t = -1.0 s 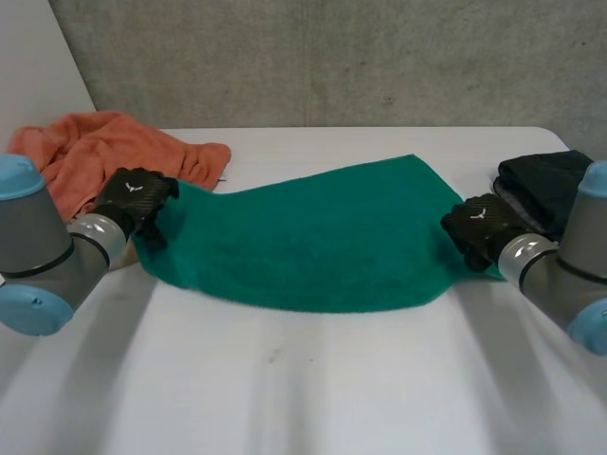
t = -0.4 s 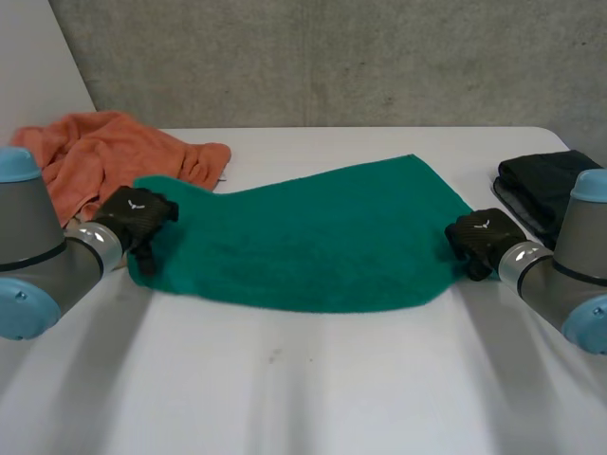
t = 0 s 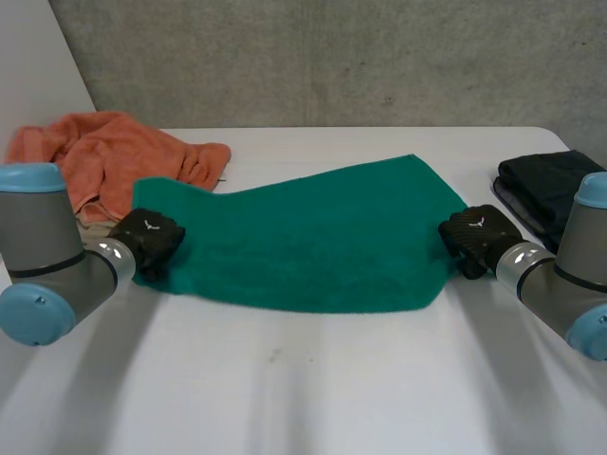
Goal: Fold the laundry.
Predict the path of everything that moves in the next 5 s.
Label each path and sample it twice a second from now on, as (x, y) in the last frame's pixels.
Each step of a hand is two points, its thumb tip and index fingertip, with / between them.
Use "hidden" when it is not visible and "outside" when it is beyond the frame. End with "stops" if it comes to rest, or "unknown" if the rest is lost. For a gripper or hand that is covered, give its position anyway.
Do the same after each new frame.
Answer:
green towel: (316, 239) (307, 241) (309, 242) (315, 242) (311, 233) (307, 219) (316, 159) (321, 127) (322, 209) (317, 213) (314, 214)
left black-gloved robot hand: (156, 275)/(171, 256) (146, 212)/(154, 201) (154, 230)/(164, 217) (166, 269)/(180, 251) (158, 245)/(170, 225) (139, 161)/(146, 147) (129, 92)/(137, 82) (123, 92)/(129, 81) (134, 192)/(137, 181) (113, 172)/(113, 161) (113, 175)/(113, 164)
right black-gloved robot hand: (469, 272)/(455, 255) (462, 206)/(450, 193) (451, 207)/(439, 191) (437, 224)/(426, 206) (457, 209)/(444, 189) (490, 162)/(477, 144) (482, 118)/(470, 101) (472, 151)/(460, 126) (452, 275)/(441, 235) (441, 296)/(431, 245) (428, 296)/(418, 254)

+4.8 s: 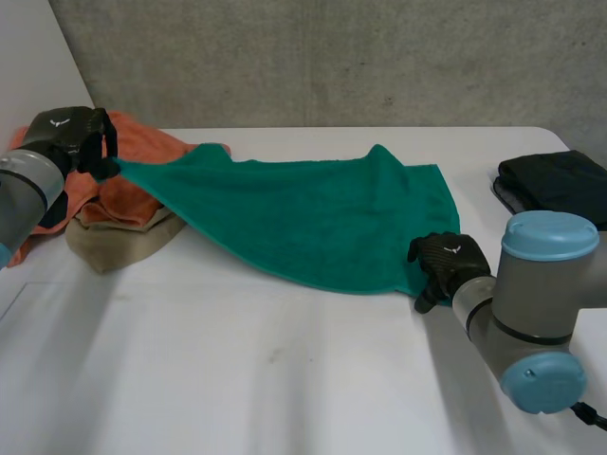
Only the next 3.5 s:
green towel: (315, 214) (314, 213) (312, 214) (309, 228) (307, 233) (305, 238) (313, 250) (332, 269)
left black-gloved robot hand: (113, 170)/(112, 158) (114, 183)/(114, 173) (114, 200)/(115, 189) (109, 227)/(113, 216) (106, 250)/(114, 239) (104, 274)/(115, 263) (119, 268)/(131, 257) (153, 228)/(163, 217)
right black-gloved robot hand: (420, 307)/(411, 260) (439, 280)/(430, 245) (457, 267)/(445, 238) (471, 300)/(450, 257) (488, 295)/(467, 260) (505, 290)/(484, 264) (516, 273)/(497, 253) (518, 244)/(503, 227)

